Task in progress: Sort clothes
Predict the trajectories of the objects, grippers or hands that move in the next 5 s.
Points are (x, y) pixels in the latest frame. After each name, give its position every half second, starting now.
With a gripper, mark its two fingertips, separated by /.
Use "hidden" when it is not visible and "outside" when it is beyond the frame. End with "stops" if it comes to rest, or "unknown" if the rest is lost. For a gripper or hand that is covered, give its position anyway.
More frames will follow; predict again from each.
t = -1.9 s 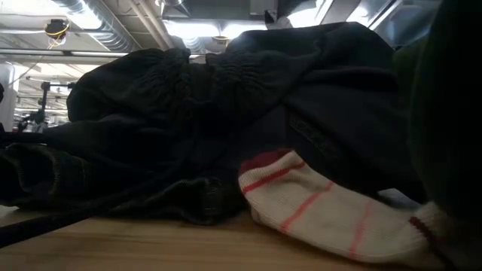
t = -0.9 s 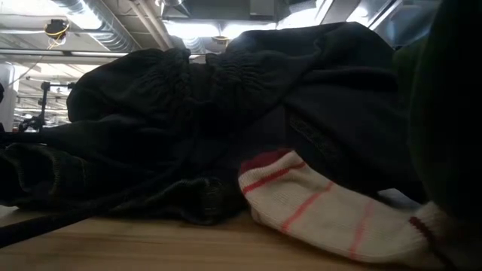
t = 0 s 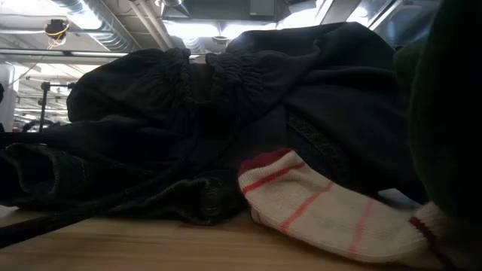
right gripper: outside outside outside outside outside outside (235, 4)/(241, 3) (240, 16)/(250, 16) (244, 29)/(258, 28) (237, 20)/(252, 28) outside

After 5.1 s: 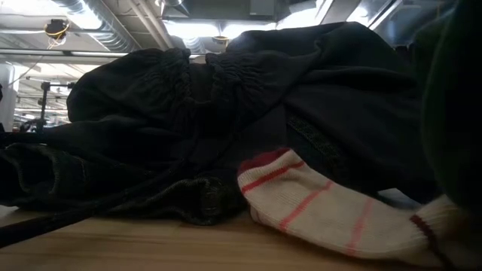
white sock with red stripes: (346, 212) (346, 212) (346, 212) (349, 215) (354, 215) (347, 165) (303, 72) (230, 6) (265, 15) (264, 26) hidden
dark green garment: (455, 111) (455, 111) (455, 111) (455, 111) (455, 111) (455, 110) (454, 112) (450, 126) stops
right gripper: outside outside outside (280, 176)/(299, 170) (294, 191)/(307, 184) (282, 109)/(293, 105) (250, 2)/(259, 0) outside outside (266, 9)/(271, 8) (267, 12)/(279, 16)

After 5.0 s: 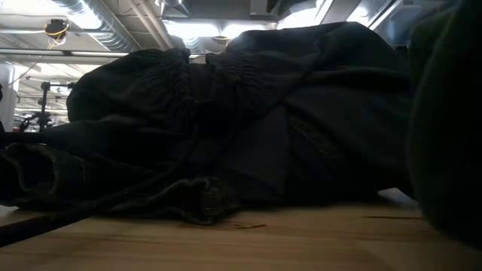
left gripper: outside outside (131, 64)/(143, 59) (130, 77)/(145, 72) (130, 90)/(148, 85) (130, 98)/(148, 93) (133, 101)/(143, 98) (134, 101)/(140, 99) (128, 94)/(134, 93) outside outside

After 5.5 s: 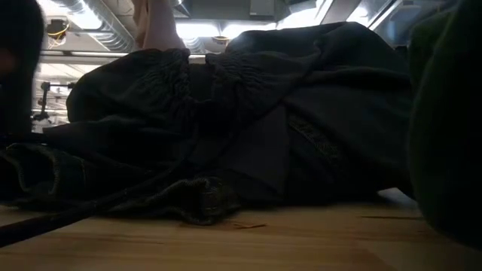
pale pink garment: (157, 44) (147, 41) (147, 39) (160, 39) (197, 34) hidden hidden hidden hidden hidden hidden
left gripper: outside outside outside outside outside outside outside (113, 17)/(136, 5) (112, 19)/(136, 8) (113, 22)/(137, 14) (118, 29)/(138, 23)

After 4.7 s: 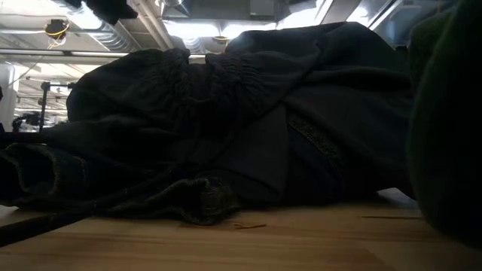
dark green garment: (450, 126) (450, 128) (450, 129) (450, 131) (440, 131) (431, 131) (275, 135) (288, 132) (229, 89) (256, 24) (267, 30)
left gripper: (114, 24)/(137, 17) (121, 33)/(139, 27) (128, 42)/(140, 37) (136, 50)/(142, 47) (137, 50)/(143, 47) (138, 50)/(144, 46) outside (139, 50)/(144, 46) outside (139, 50)/(144, 46) (140, 48)/(146, 44)

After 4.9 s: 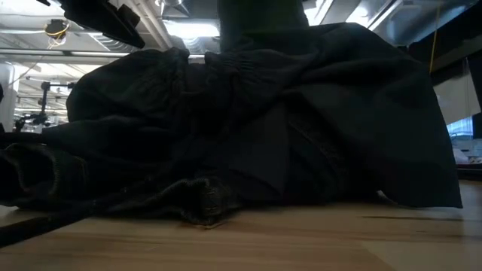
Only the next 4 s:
dark green garment: (264, 30) (277, 34) (286, 41) hidden hidden hidden hidden hidden hidden
left gripper: (139, 49)/(145, 45) (142, 45)/(148, 41) (142, 45)/(148, 41) (142, 45)/(148, 41) (142, 46)/(147, 43) (133, 32)/(156, 30) (134, 62)/(152, 51) (137, 74)/(148, 68) (139, 69)/(146, 65)
right gripper: outside outside (280, 21)/(290, 21) (279, 45)/(301, 45) outside outside outside (317, 5)/(324, 9) (278, 39)/(289, 45)

